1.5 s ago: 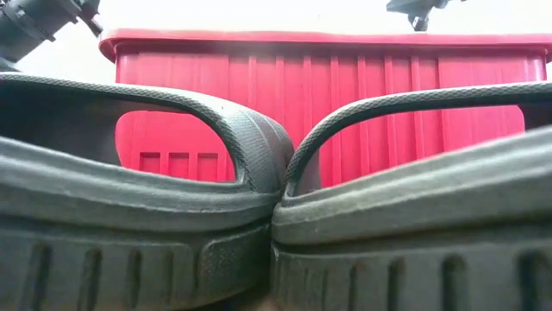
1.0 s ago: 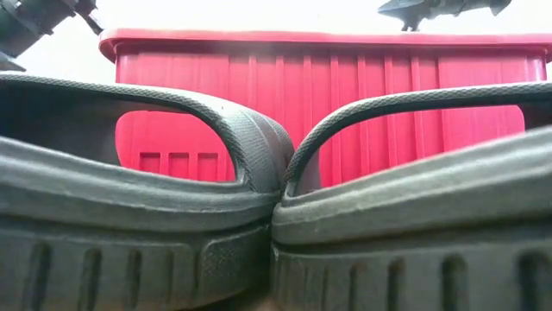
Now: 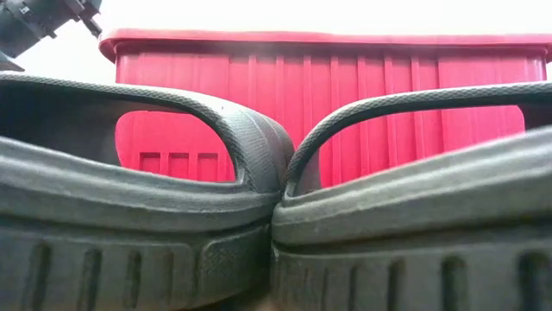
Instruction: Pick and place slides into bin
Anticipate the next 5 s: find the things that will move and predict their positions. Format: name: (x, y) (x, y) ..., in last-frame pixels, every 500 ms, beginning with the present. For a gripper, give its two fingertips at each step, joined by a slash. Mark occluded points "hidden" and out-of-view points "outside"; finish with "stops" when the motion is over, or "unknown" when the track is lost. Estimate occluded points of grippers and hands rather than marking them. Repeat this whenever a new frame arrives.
robot's left gripper: outside outside outside outside (138, 2)/outside (139, 3)/(138, 1) (139, 4)/(138, 1) (139, 4)/(138, 2) (149, 21)/(149, 19) (150, 23)/(150, 21) (152, 26)/(151, 23)

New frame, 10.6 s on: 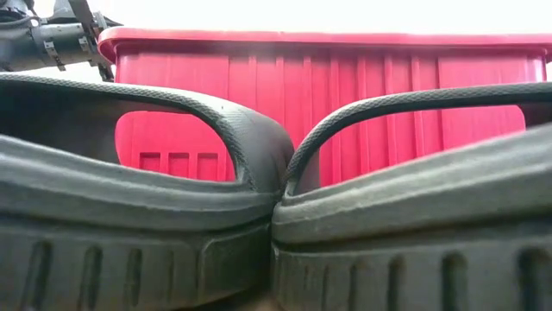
robot's left gripper: (155, 34)/(155, 32) (155, 34)/(155, 32) (156, 36)/(155, 34) (156, 43)/(156, 41) (156, 45)/(156, 43) (156, 46)/(156, 44) (156, 46)/(156, 44) (156, 46)/(156, 44) (156, 46)/(156, 44) (156, 15)/(155, 13) outside
robot's right gripper: outside outside (348, 7)/(348, 7) (323, 71)/(323, 71) (295, 111)/(295, 112) (304, 139)/(304, 139) (310, 163)/(310, 163) (325, 175)/(325, 175) (321, 168)/(320, 178) (299, 63)/(297, 78) outside

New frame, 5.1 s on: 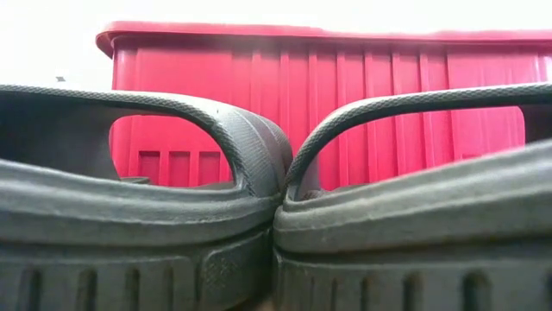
black slide sandal: (417, 207) (417, 207) (417, 207) (417, 207) (417, 207) (417, 208) (417, 209) (417, 211) (417, 205) (420, 175) hidden
robot's left gripper: outside outside outside outside outside outside (392, 18)/outside (405, 79)/(397, 3) (430, 157)/(437, 61) (448, 50)/(447, 30) outside

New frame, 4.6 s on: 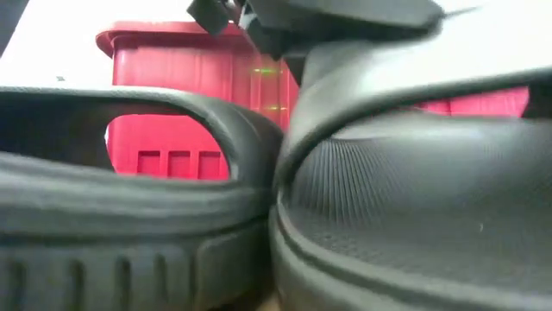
black slide sandal: (137, 198) (140, 201) (142, 204) (142, 204) (142, 204) (151, 197) (159, 192) stops
robot's left gripper: outside outside outside (227, 37)/(227, 37) (235, 80)/(235, 79) (243, 86)/(243, 85) (253, 84)/(253, 84) (247, 92)/(247, 92) (251, 94)/(251, 94) (242, 98)/(242, 98) (247, 109)/(247, 109)

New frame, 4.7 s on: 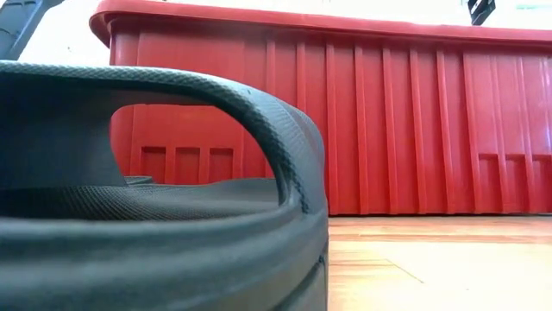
robot's left gripper: (247, 103)/(247, 103) (234, 118)/(234, 118) (238, 141)/(238, 141) (244, 152)/(244, 152) (247, 154)/(243, 147) (253, 135)/(244, 120) (211, 144)/(206, 140) (205, 140)/(205, 140) (213, 137)/(213, 137) (222, 145)/(222, 145) (205, 125)/(205, 125)

